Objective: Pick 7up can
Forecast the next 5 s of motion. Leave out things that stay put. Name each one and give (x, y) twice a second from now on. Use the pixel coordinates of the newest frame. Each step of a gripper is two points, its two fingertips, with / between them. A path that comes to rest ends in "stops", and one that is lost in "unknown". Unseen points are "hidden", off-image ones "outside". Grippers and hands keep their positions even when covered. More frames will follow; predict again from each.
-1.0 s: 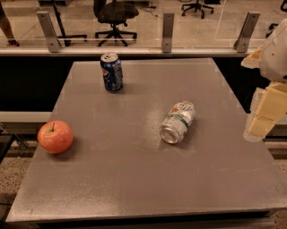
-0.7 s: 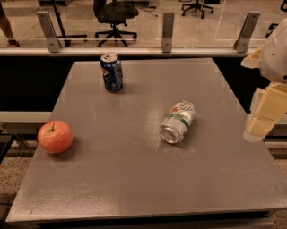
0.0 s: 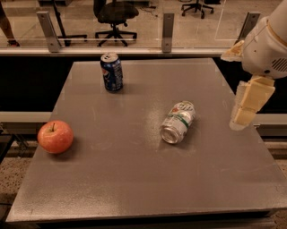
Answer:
silver and green 7up can: (178, 122) (178, 122) (178, 122) (178, 122) (178, 122) (178, 122) (178, 122) (178, 113) (177, 104) (175, 85) (172, 70)
robot gripper: (222, 58)/(235, 128) (197, 63)/(221, 130) (179, 72)/(213, 134) (164, 84)/(209, 140) (149, 95)/(204, 145) (148, 106)/(202, 144) (156, 119)/(191, 141) (158, 109)/(189, 131) (161, 100)/(187, 120) (158, 80)/(183, 102) (154, 64)/(179, 88)

